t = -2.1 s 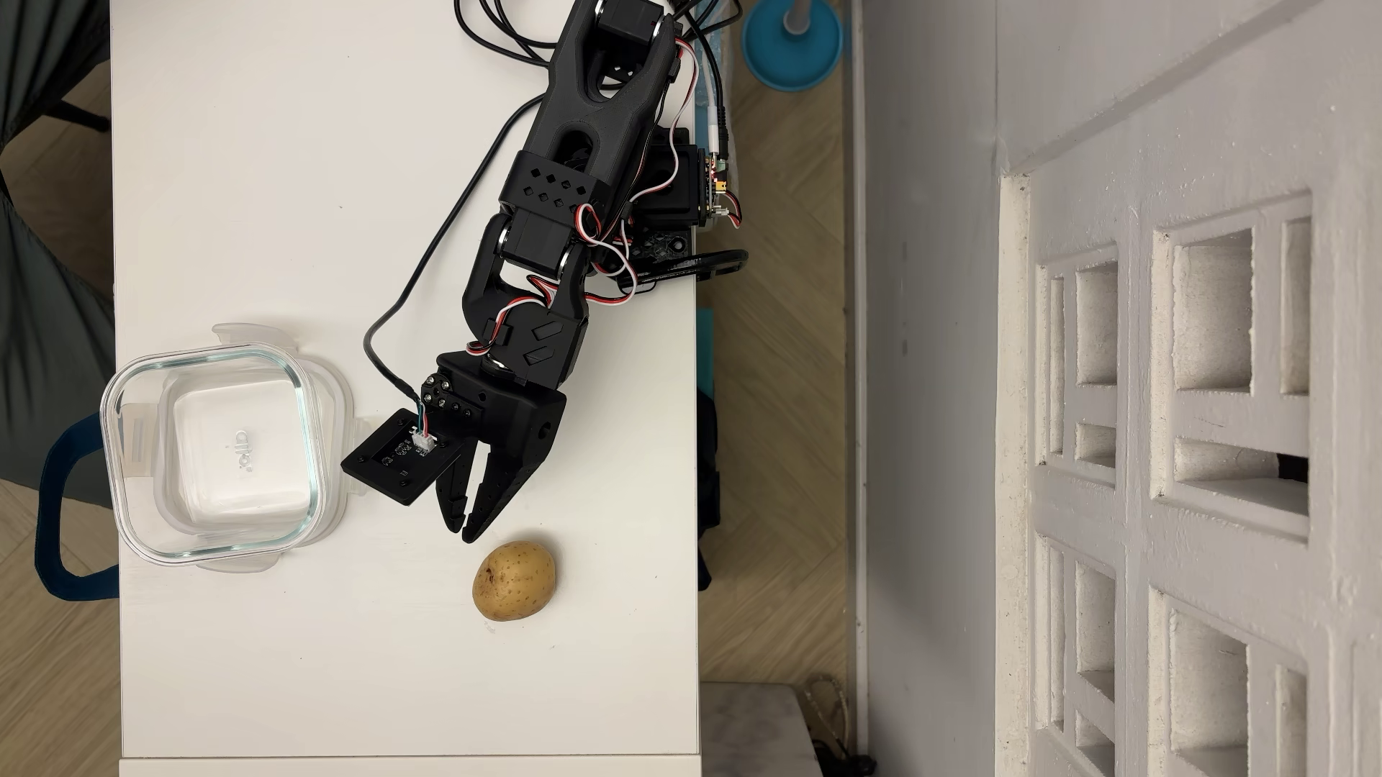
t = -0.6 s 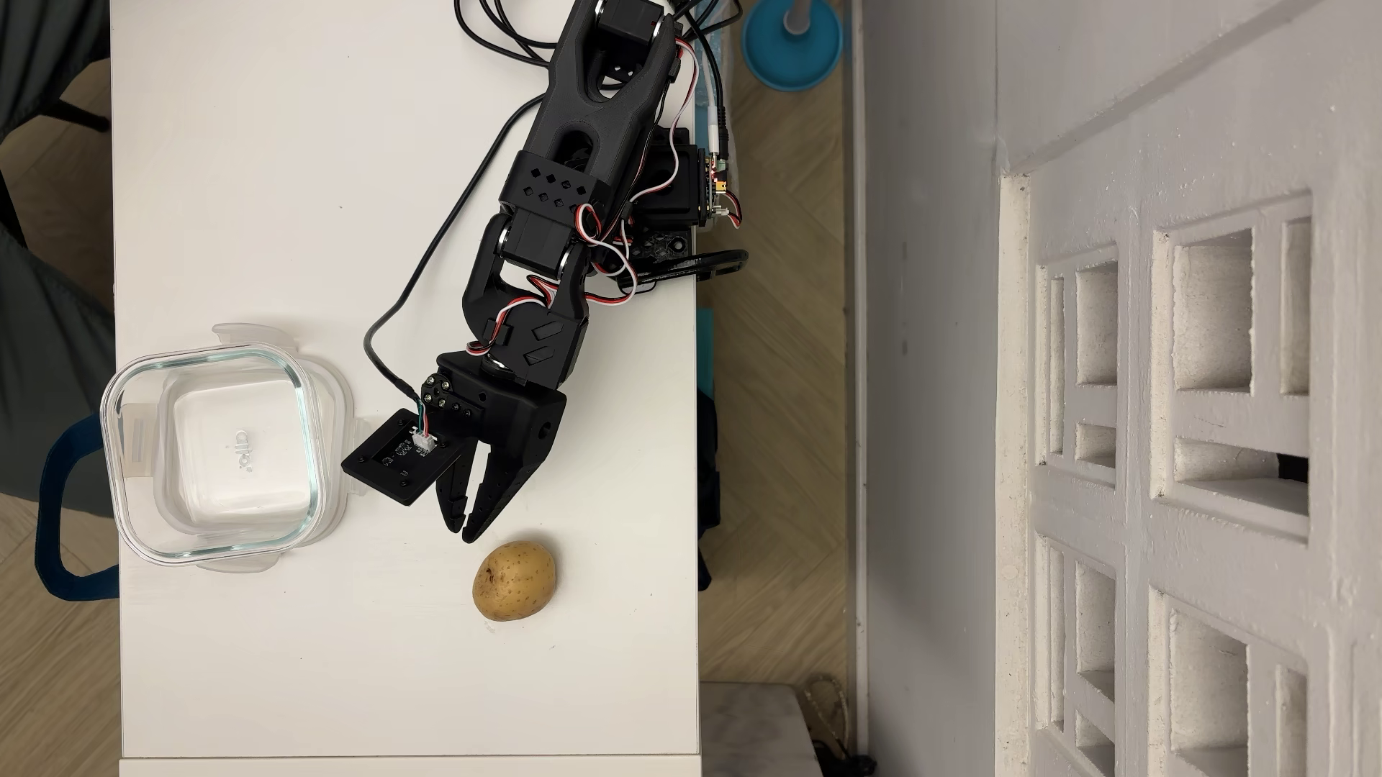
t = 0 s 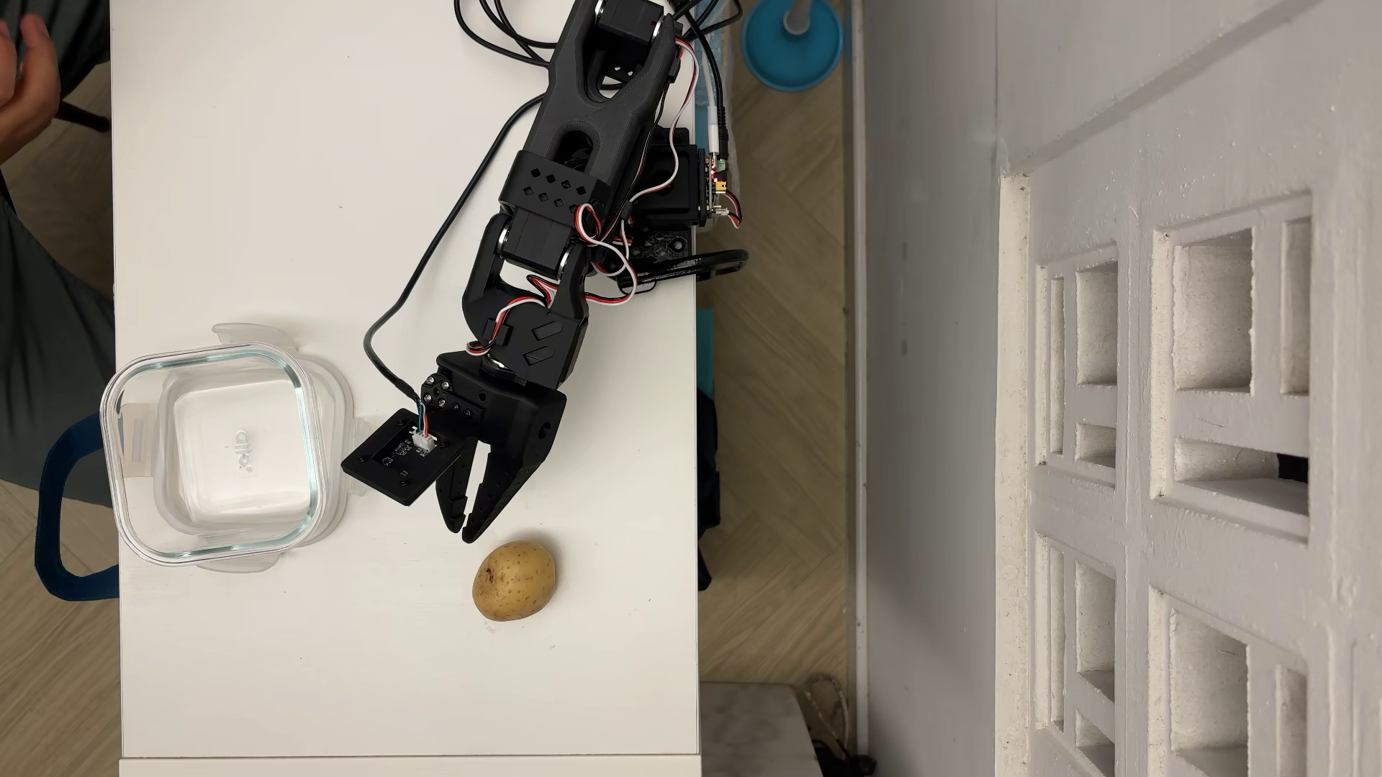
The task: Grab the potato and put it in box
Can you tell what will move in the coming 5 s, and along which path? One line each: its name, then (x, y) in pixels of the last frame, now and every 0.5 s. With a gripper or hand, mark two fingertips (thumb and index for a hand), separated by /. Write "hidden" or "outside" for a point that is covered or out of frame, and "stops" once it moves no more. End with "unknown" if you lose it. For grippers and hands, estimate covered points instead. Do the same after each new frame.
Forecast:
black robot gripper: (469, 542)/(453, 533) (470, 542)/(455, 533) (471, 542)/(456, 533) (527, 550)/(510, 543) (600, 552)/(581, 547) (582, 556)/(548, 546) (574, 549)/(502, 535) (573, 553)/(487, 520) (574, 559)/(480, 503) (573, 579)/(474, 515) (566, 594)/(477, 537)
human hand on the left: (30, 19)/(4, 30) outside outside (56, 46)/(68, 12) (61, 36)/(72, 16) (21, 24)/(40, 53) (18, 15)/(34, 50) (23, 21)/(36, 64) (30, 31)/(41, 81) (25, 60)/(41, 114) (31, 96)/(47, 142)

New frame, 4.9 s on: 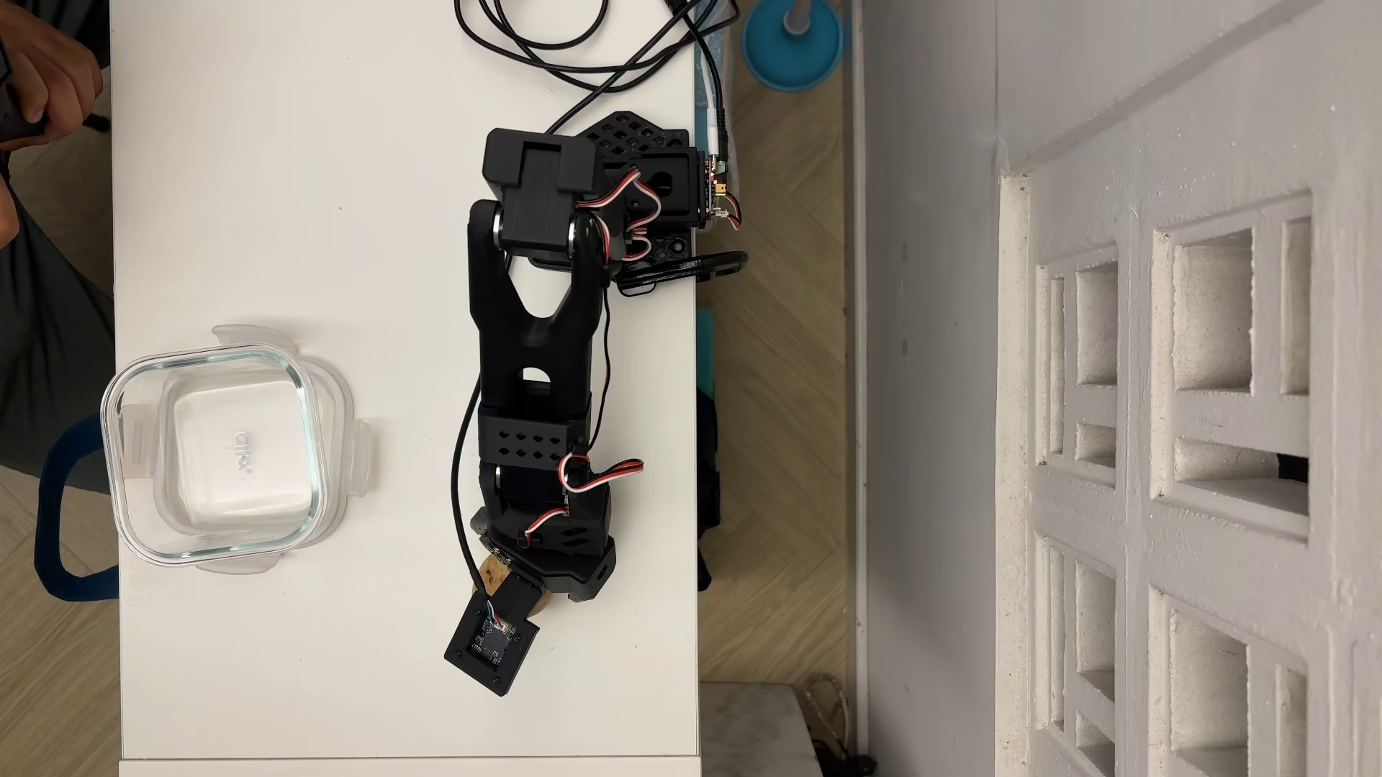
yellow-brown potato: (514, 581) (514, 581) (512, 592) (508, 613) (439, 594) (328, 544) (217, 493) (192, 488) (187, 457) (186, 445) (198, 457)
black robot gripper: (568, 591)/(477, 531) (559, 602)/(475, 559) (550, 609)/(475, 574) (544, 630)/(470, 595) (470, 617)/(402, 571) (349, 578)/(295, 514) (229, 539)/(188, 458) (205, 535)/(169, 449) (187, 501)/(161, 421) (179, 488)/(158, 410) (184, 502)/(165, 422)
human hand on the left: (32, 91)/(48, 136) (26, 119)/(43, 164) (13, 127)/(32, 169) (6, 109)/(15, 152) outside outside outside outside outside outside outside

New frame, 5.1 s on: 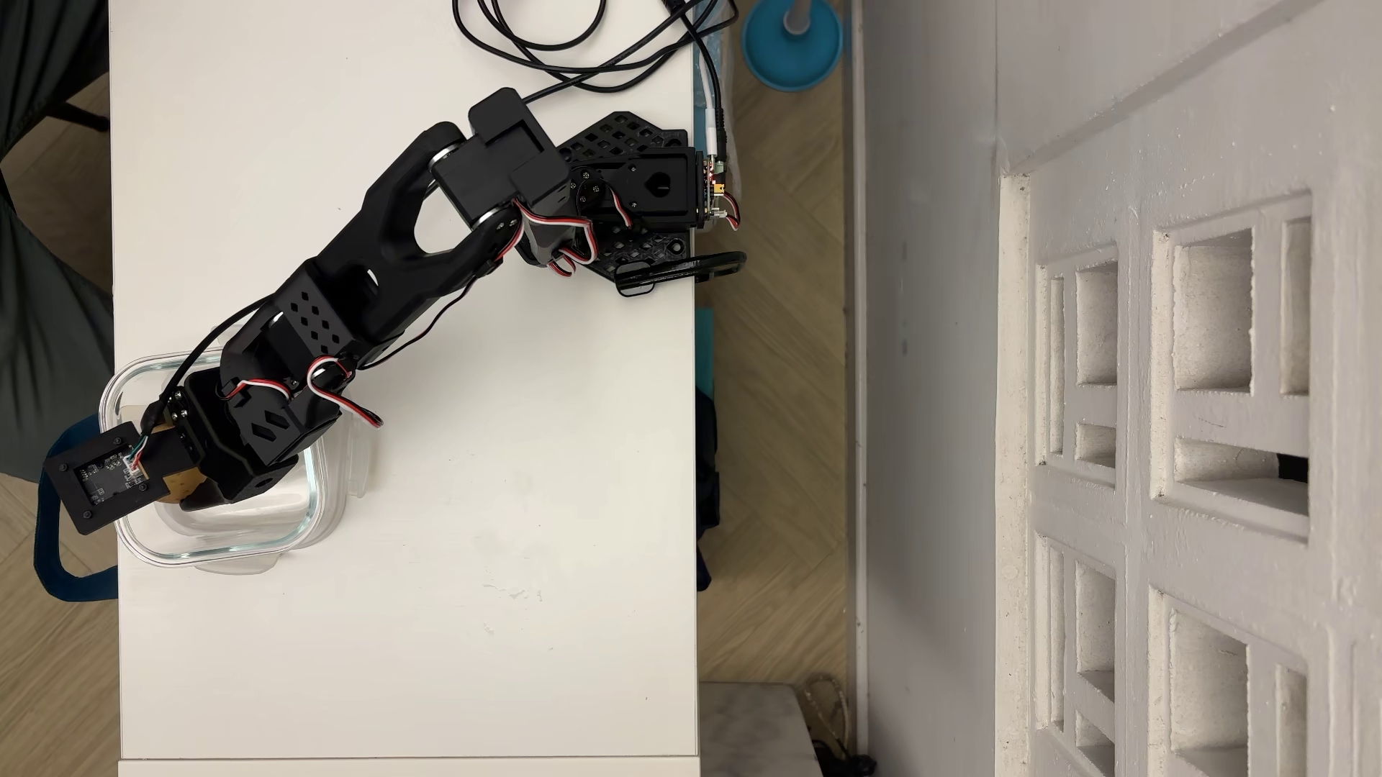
yellow-brown potato: (201, 460) (201, 454) (203, 431) (236, 438) stops
black robot gripper: (186, 505)/(166, 425) (190, 504)/(163, 411) (196, 501)/(144, 359) (212, 505)/(171, 382) (301, 514)/(268, 433) (389, 523)/(365, 485) (470, 528)/(451, 515) (538, 524)/(520, 514) (579, 522)/(561, 514) stops

